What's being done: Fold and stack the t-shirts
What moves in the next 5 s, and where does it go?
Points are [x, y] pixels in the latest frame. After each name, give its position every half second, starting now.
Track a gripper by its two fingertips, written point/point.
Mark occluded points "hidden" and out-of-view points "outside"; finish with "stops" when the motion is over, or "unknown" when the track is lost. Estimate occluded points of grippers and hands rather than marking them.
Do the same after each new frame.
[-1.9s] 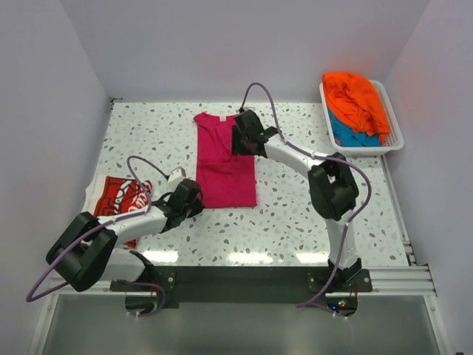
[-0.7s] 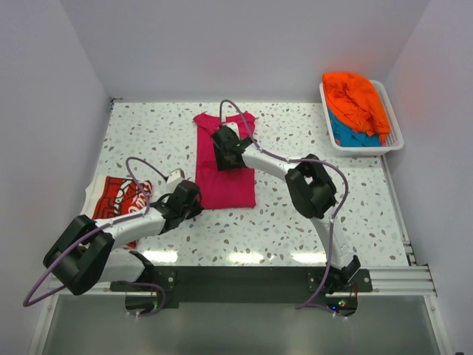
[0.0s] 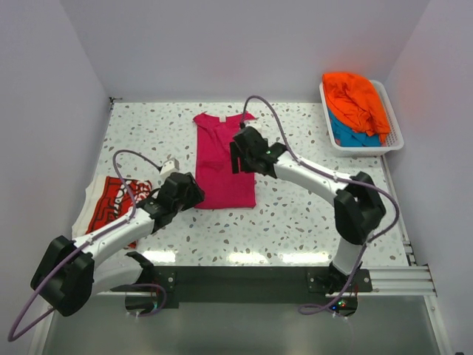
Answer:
magenta t-shirt: [225, 161] [225, 161] [225, 162] [227, 172] [231, 193] stops
robot's left gripper: [189, 198]/[203, 192] [191, 205]/[205, 200] [196, 202]/[202, 199] [199, 213]/[199, 213] [191, 237]/[203, 233] [204, 193]/[213, 190] [206, 176]/[215, 172] [206, 178]/[215, 174] [208, 176]/[217, 173] [214, 157]/[222, 153] [218, 150]/[224, 148]
robot's right gripper: [237, 167]/[256, 165] [246, 198]/[262, 198] [247, 202]/[258, 203] [261, 215]/[261, 215] [265, 236]/[280, 236] [237, 148]/[240, 148] [231, 151]/[236, 150] [233, 155]/[238, 154] [233, 155]/[233, 155] [247, 149]/[247, 149] [264, 154]/[264, 154]

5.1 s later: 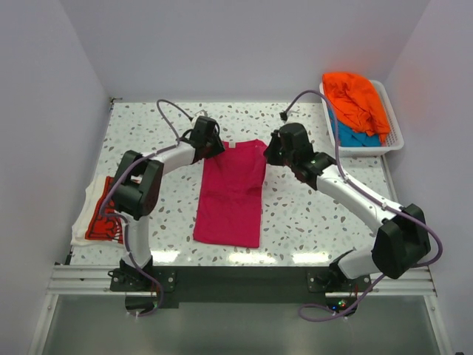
robot's left gripper: [217, 151]/[224, 148] [215, 145]/[222, 142] [220, 148]/[221, 148] [221, 148]/[221, 148] [225, 142]/[225, 142] [233, 141]/[233, 141] [237, 148]/[238, 148] [224, 136]/[234, 134] [209, 132]/[218, 127] [192, 146]/[201, 140] [188, 153]/[197, 147]
robot's right gripper: [265, 153]/[265, 153] [266, 156]/[266, 156] [266, 157]/[266, 157] [266, 157]/[266, 157] [266, 158]/[266, 158] [266, 159]/[266, 159] [263, 161]/[263, 161] [253, 151]/[253, 151] [232, 151]/[232, 151] [216, 156]/[216, 156] [209, 162]/[209, 162]

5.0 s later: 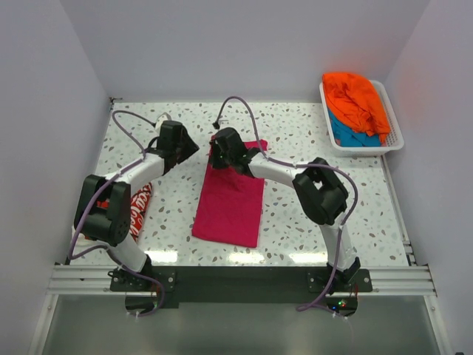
robot's left gripper: [188, 153]/[197, 146] [191, 159]/[199, 154] [235, 148]/[237, 148] [239, 173]/[239, 173] [229, 177]/[229, 177] [222, 180]/[222, 180] [215, 161]/[220, 159] [194, 199]/[204, 195] [192, 220]/[201, 217] [192, 227]/[201, 224] [200, 227]/[201, 226]
robot's right gripper: [210, 162]/[210, 162] [205, 157]/[218, 155] [248, 152]/[254, 153] [252, 151]/[256, 152] [252, 146]/[256, 147] [250, 143]/[255, 144] [246, 140]/[262, 142] [261, 173]/[279, 176] [258, 228]/[274, 231] [255, 234]/[267, 238] [257, 235]/[260, 236]

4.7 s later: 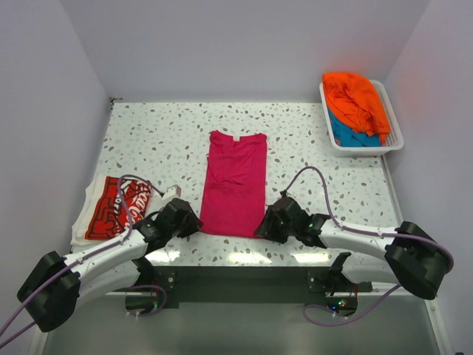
magenta t-shirt: [234, 186] [234, 187] [237, 193] [238, 182] [238, 167] [238, 158] [238, 158] [238, 158] [239, 159] [226, 158] [182, 150]
robot's left gripper: [196, 226]/[202, 224] [203, 229]/[203, 229] [205, 232]/[205, 232] [213, 203]/[213, 203] [215, 150]/[215, 150] [207, 137]/[220, 130] [205, 144]/[221, 138] [207, 157]/[223, 153] [220, 161]/[226, 159] [210, 158]/[210, 158] [159, 151]/[159, 151]
robot's right gripper: [255, 233]/[263, 237] [261, 236]/[261, 236] [265, 238]/[265, 238] [265, 206]/[265, 206] [260, 151]/[260, 151] [265, 133]/[278, 138] [257, 148]/[270, 151] [268, 158]/[270, 158] [273, 156]/[274, 157] [259, 147]/[281, 152] [238, 155]/[260, 157]

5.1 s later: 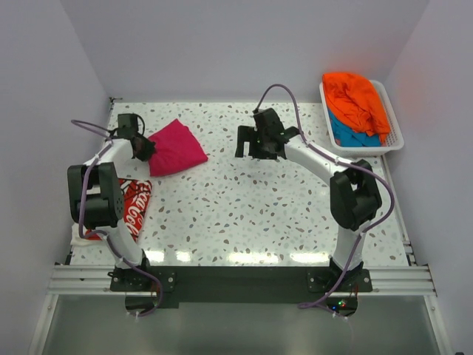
magenta t-shirt: [176, 149] [166, 152] [157, 152] [150, 153] [141, 157] [132, 164] [126, 167] [119, 168] [116, 177] [115, 206] [115, 206]
robot's left gripper: [154, 153]/[154, 153] [142, 154]/[142, 154] [136, 152]/[136, 152] [131, 151]/[131, 151] [121, 150]/[121, 150] [114, 154]/[114, 154] [109, 155]/[109, 155] [101, 154]/[101, 154] [97, 167]/[97, 167] [98, 220]/[106, 192] [110, 198]/[123, 174]
robot's right gripper: [237, 155]/[259, 157] [237, 156]/[259, 158] [237, 156]/[259, 157] [237, 155]/[260, 157] [237, 154]/[260, 155] [238, 157]/[261, 158] [239, 156]/[262, 157] [239, 155]/[262, 156] [239, 157]/[262, 157] [237, 167]/[260, 166] [237, 168]/[260, 166]

